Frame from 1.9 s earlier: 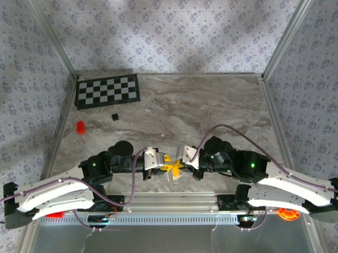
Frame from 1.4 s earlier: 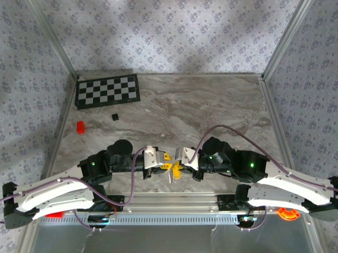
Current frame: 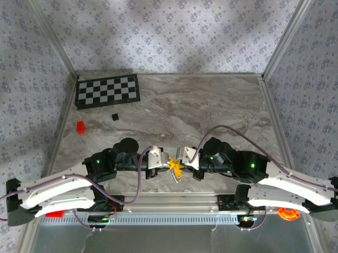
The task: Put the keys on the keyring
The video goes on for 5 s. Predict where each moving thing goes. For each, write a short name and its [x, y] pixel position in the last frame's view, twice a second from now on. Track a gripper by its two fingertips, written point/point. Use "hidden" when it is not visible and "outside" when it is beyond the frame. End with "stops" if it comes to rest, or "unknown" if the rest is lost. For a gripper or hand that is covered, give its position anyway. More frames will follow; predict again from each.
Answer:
robot's left gripper: [174, 163]/[174, 163] [173, 162]/[173, 162] [173, 165]/[173, 165] [173, 167]/[173, 167] [173, 166]/[173, 166] [169, 154]/[170, 159] [170, 155]/[172, 160] [173, 157]/[174, 163] [174, 160]/[175, 162] [173, 163]/[173, 163] [173, 166]/[173, 166]

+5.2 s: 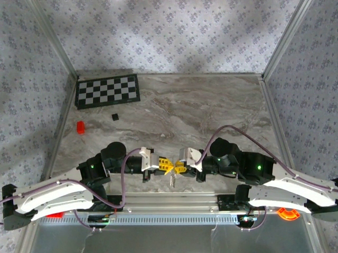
robot's left gripper: [173, 166]/[173, 166] [173, 164]/[173, 165] [174, 161]/[174, 166] [171, 161]/[171, 165] [169, 159]/[170, 165] [171, 161]/[172, 167] [172, 163]/[173, 166] stops

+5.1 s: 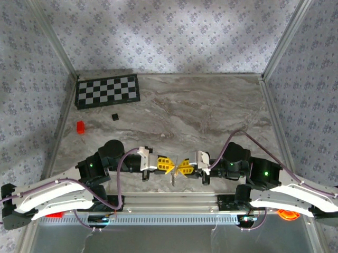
robot's right gripper: [179, 170]/[179, 168] [177, 169]/[177, 169] [179, 172]/[180, 165] [179, 173]/[179, 163] [175, 170]/[176, 166] [177, 166]/[177, 166] [177, 165]/[177, 164] [177, 164]/[177, 164] [177, 170]/[178, 160] [179, 168]/[180, 162] [179, 167]/[179, 165]

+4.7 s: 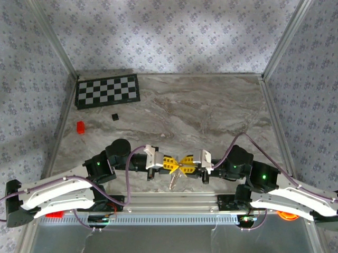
metal keyring holder: [175, 173] [174, 171] [176, 173] [175, 173] [182, 171] [180, 170] [178, 170] [178, 170] [177, 170] [174, 169] [174, 168]
robot's left gripper: [178, 165]/[178, 165] [178, 165]/[178, 165] [179, 166]/[179, 166] [179, 166]/[179, 166] [176, 161]/[176, 166] [176, 161]/[176, 167] [176, 160]/[177, 166] [176, 162]/[176, 165] [175, 164]/[175, 164] [171, 162]/[171, 162] [170, 162]/[170, 162]

